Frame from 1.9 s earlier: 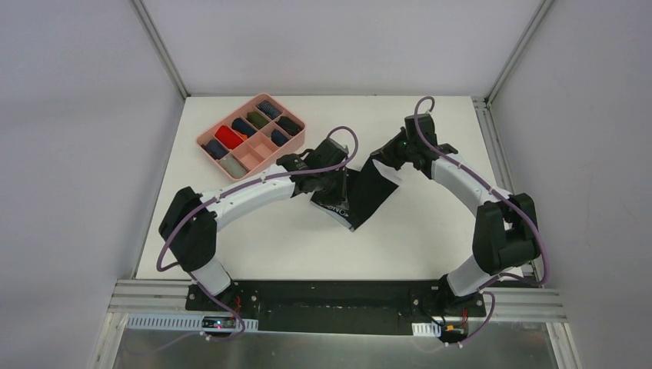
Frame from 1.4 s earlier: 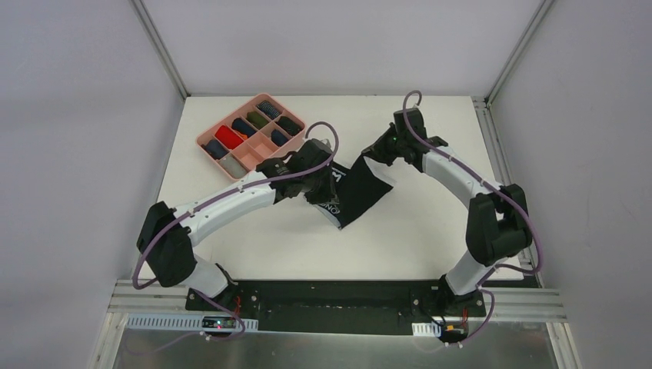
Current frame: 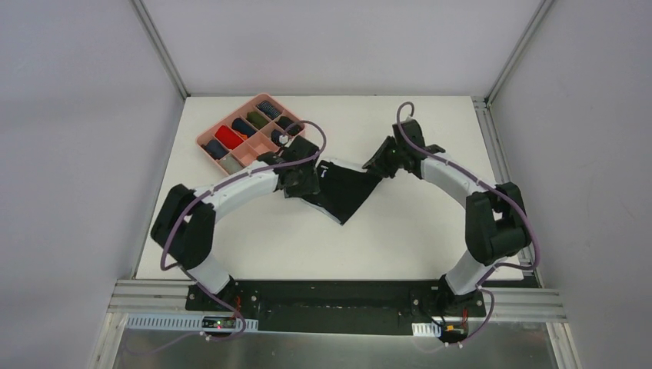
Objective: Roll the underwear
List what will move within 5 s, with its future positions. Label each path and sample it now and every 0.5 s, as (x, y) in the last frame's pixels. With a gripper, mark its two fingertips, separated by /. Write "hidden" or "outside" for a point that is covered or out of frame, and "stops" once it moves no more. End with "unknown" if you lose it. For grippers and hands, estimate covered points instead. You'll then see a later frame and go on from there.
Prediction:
black underwear with white trim: (342, 190) (344, 199) (345, 208) (347, 214) (347, 216) (345, 221) stops
robot's left gripper: (300, 193)/(315, 191) (314, 189)/(316, 189) (323, 215)/(323, 215) (323, 220)/(334, 217) (318, 203)/(319, 203) (315, 215)/(316, 215) (301, 231)/(308, 228) (306, 220)/(314, 216) (312, 220)/(314, 219) (313, 218)/(314, 217) (317, 202)/(318, 202)
robot's right gripper: (364, 167)/(367, 170) (348, 201)/(348, 201) (364, 220)/(364, 220) (377, 220)/(385, 226) (375, 237)/(383, 247) (376, 242)/(377, 244) (380, 223)/(390, 227) (372, 228)/(385, 231) (349, 244)/(364, 245) (344, 250)/(351, 250) (354, 226)/(354, 226)

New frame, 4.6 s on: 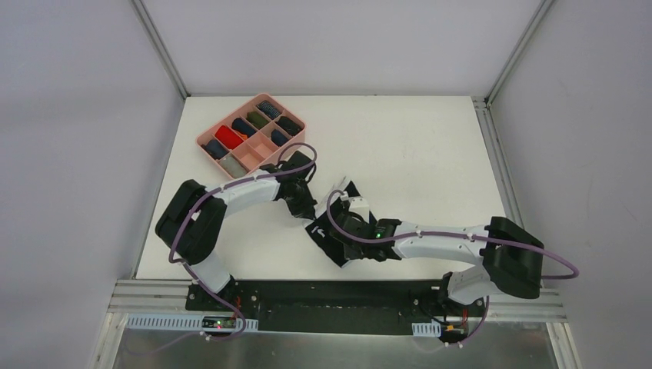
black underwear with white trim: (346, 224) (342, 227) (338, 231) (333, 234) (323, 242) (314, 245) (306, 245) (308, 243) (315, 239) (322, 234) (329, 228)
robot's left gripper: (313, 216)/(314, 216) (319, 198)/(320, 198) (307, 219)/(308, 218) (301, 222)/(302, 222) (293, 216)/(294, 216) (280, 232)/(281, 231) (265, 234)/(272, 231) (263, 227)/(278, 219) (282, 243)/(282, 242) (308, 221)/(308, 220) (306, 202)/(310, 199)
robot's right gripper: (349, 249)/(349, 249) (356, 221)/(356, 221) (348, 251)/(348, 251) (337, 263)/(337, 263) (325, 258)/(325, 258) (308, 278)/(308, 278) (300, 276)/(319, 262) (332, 244)/(350, 246) (335, 243)/(335, 243) (347, 224)/(358, 228) (356, 194)/(357, 194)

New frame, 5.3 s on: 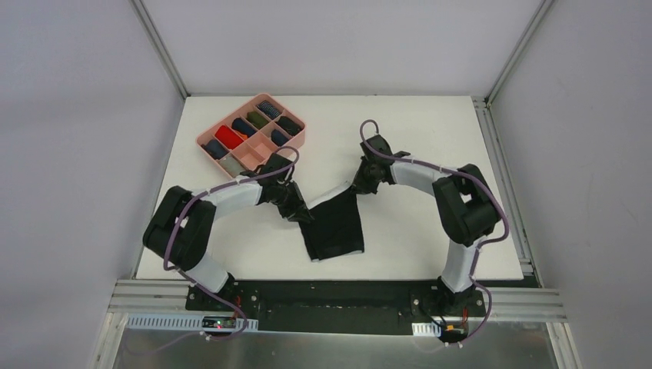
robot's left gripper: (309, 219)/(312, 216) (305, 207)/(308, 205) (319, 234)/(320, 233) (312, 225)/(314, 224) (267, 211)/(271, 209) (243, 213)/(247, 210) (241, 215)/(245, 212) (249, 221)/(253, 217) (279, 242)/(297, 227) (300, 230)/(309, 223) (309, 222)/(309, 221)
robot's right gripper: (352, 192)/(352, 192) (353, 193)/(353, 193) (353, 242)/(353, 242) (354, 224)/(354, 224) (322, 236)/(329, 236) (296, 243)/(312, 237) (302, 247)/(313, 242) (311, 244)/(311, 244) (335, 259)/(335, 258) stops

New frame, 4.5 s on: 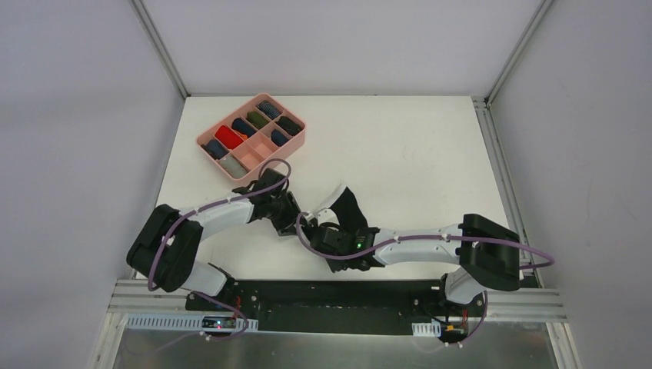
black underwear with white trim: (342, 226) (343, 227) (329, 233) (327, 234) (329, 231) (330, 228) stops
robot's left gripper: (299, 231)/(308, 224) (309, 222)/(310, 221) (291, 231)/(292, 230) (295, 218)/(295, 217) (307, 201)/(308, 201) (319, 196)/(320, 196) (326, 199)/(327, 199) (321, 185)/(338, 178) (322, 200)/(323, 200) (334, 199)/(335, 198) (319, 200)/(320, 199)
robot's right gripper: (332, 260)/(332, 260) (333, 259)/(333, 259) (330, 266)/(330, 266) (326, 258)/(326, 258) (340, 244)/(340, 244) (346, 240)/(346, 240) (351, 245)/(351, 245) (347, 234)/(364, 236) (354, 235)/(354, 235) (358, 236)/(358, 236) (345, 241)/(345, 241)

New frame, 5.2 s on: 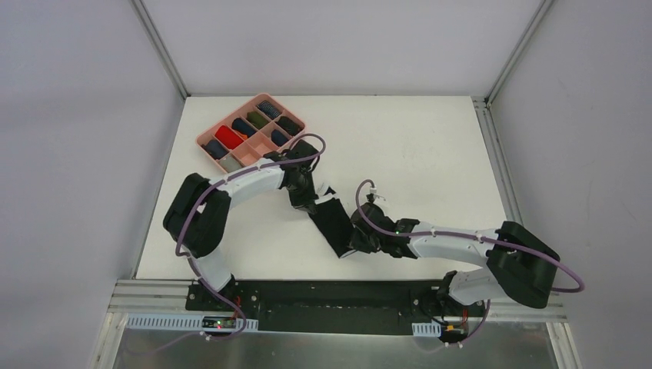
black underwear with white trim: (334, 223) (334, 223) (338, 228) (346, 238) stops
robot's left gripper: (314, 210)/(315, 210) (314, 202)/(315, 201) (311, 220)/(311, 220) (310, 222)/(310, 222) (307, 227)/(308, 226) (305, 231)/(306, 231) (307, 229)/(308, 229) (308, 229)/(309, 229) (308, 206)/(310, 206) (352, 225)/(352, 225) (364, 232)/(365, 231)
robot's right gripper: (348, 244)/(348, 244) (338, 238)/(338, 238) (354, 245)/(354, 245) (372, 226)/(389, 233) (376, 245)/(389, 254) (377, 243)/(381, 246) (381, 242)/(381, 242) (377, 236)/(379, 237) (376, 239)/(390, 248) (373, 233)/(384, 244) (376, 237)/(381, 242)

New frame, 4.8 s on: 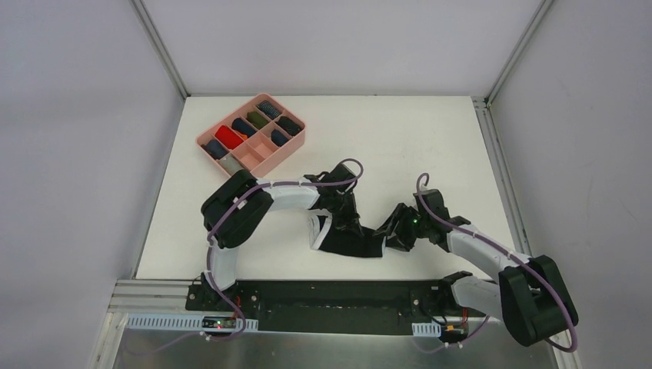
black underwear with white trim: (347, 239) (349, 237) (351, 237) (351, 237) (350, 238) (354, 236) (357, 234) (357, 234) (349, 226) (346, 221) (344, 220)
robot's left gripper: (362, 233)/(363, 233) (365, 231)/(365, 231) (356, 225)/(362, 224) (320, 250)/(320, 250) (329, 209)/(330, 209) (337, 190)/(338, 190) (340, 246)/(341, 246) (349, 253)/(350, 253) (330, 230)/(331, 230) (300, 218)/(302, 218) (282, 221)/(284, 221)
robot's right gripper: (374, 234)/(384, 243) (381, 240)/(382, 240) (385, 237)/(395, 245) (385, 228)/(386, 229) (375, 254)/(375, 255) (377, 235)/(381, 236) (361, 251)/(362, 252) (370, 237)/(372, 238) (362, 240)/(367, 240) (324, 247)/(336, 234) (326, 253)/(335, 239)

